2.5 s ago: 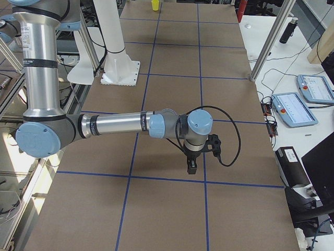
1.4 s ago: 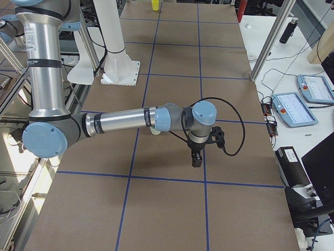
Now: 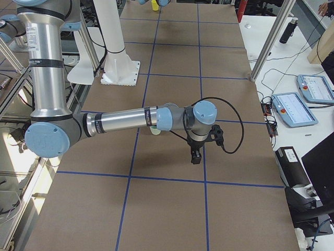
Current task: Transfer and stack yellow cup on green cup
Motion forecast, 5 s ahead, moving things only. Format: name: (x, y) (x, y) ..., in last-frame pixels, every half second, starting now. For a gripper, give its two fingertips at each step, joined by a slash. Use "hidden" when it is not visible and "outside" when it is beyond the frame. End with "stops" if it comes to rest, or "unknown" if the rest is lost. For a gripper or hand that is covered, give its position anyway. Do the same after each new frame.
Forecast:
robot's left gripper: outside/(161, 3) (153, 8)/(161, 11) (153, 8)/(161, 10) (151, 3)/(159, 6) (151, 3)/(159, 5) (151, 4)/(159, 5) (151, 4)/(159, 5) (151, 4)/(159, 5) (152, 4)/(158, 4) (156, 2)/(162, 3) outside
robot's right gripper: (190, 144)/(193, 161) (189, 143)/(193, 159) (191, 137)/(195, 154) (193, 123)/(200, 137) (196, 109)/(204, 122) (197, 101)/(206, 112) (196, 94)/(206, 105) (195, 92)/(204, 103) (196, 91)/(204, 102) stops

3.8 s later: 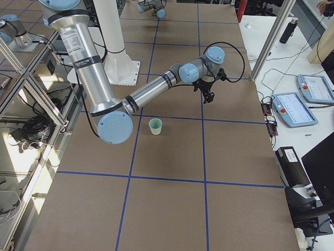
yellow cup: hidden hidden hidden hidden hidden (213, 2) (205, 18) (194, 31) (182, 44) hidden hidden
robot's left gripper: (152, 4)/(158, 4) (154, 3)/(160, 4) outside outside outside (215, 1)/(214, 5) (209, 20)/(205, 22) (197, 36)/(192, 38) (186, 50)/(180, 50) (181, 56)/(174, 56) (181, 58)/(174, 59)
robot's right gripper: (195, 91)/(204, 103) (196, 90)/(204, 101) (196, 89)/(205, 100) (197, 88)/(205, 99) (199, 85)/(206, 96) (199, 81)/(206, 92) (201, 69)/(205, 82) (203, 67)/(206, 79) (199, 58)/(201, 69) (196, 54)/(197, 65) (191, 53)/(191, 64)

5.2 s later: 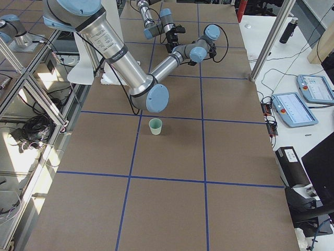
yellow cup: hidden hidden hidden hidden hidden hidden hidden (189, 65) (195, 75) (203, 91) (191, 103)
robot's left gripper: (181, 58)/(174, 59) (181, 58)/(174, 59) (181, 58)/(175, 58) (182, 58)/(175, 58) (182, 58)/(175, 58) (182, 58)/(176, 58) (183, 56)/(175, 57) (185, 56)/(177, 56) (188, 52)/(181, 54) (195, 38)/(191, 42) (201, 22)/(197, 27)
robot's right gripper: (189, 53)/(189, 64) (187, 55)/(187, 64) (184, 55)/(184, 64) (181, 56)/(181, 64) (180, 57)/(180, 63) (179, 60)/(179, 61) (179, 61)/(179, 62) (187, 65)/(187, 66) (207, 75)/(207, 76) (211, 91)/(211, 91) (197, 109)/(197, 109)

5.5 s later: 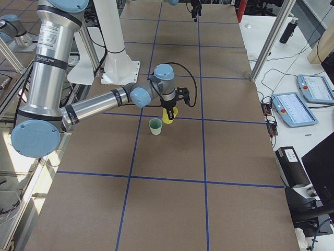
yellow cup: (170, 115) (161, 115) (159, 117) (158, 120) hidden hidden hidden hidden hidden hidden hidden
robot's left gripper: (200, 17)/(196, 22) (200, 15)/(196, 21) (200, 15)/(196, 20) (200, 15)/(196, 20) (200, 15)/(196, 20) (203, 9)/(199, 14) outside/(200, 0) outside outside outside outside
robot's right gripper: (172, 118)/(172, 119) (163, 118)/(163, 118) (160, 120)/(160, 121) (160, 123)/(160, 124) (159, 120)/(160, 127) (161, 120)/(163, 133) (175, 144)/(180, 158) (182, 160)/(185, 178) (188, 156)/(188, 175) (186, 157)/(186, 176) (185, 157)/(185, 177)

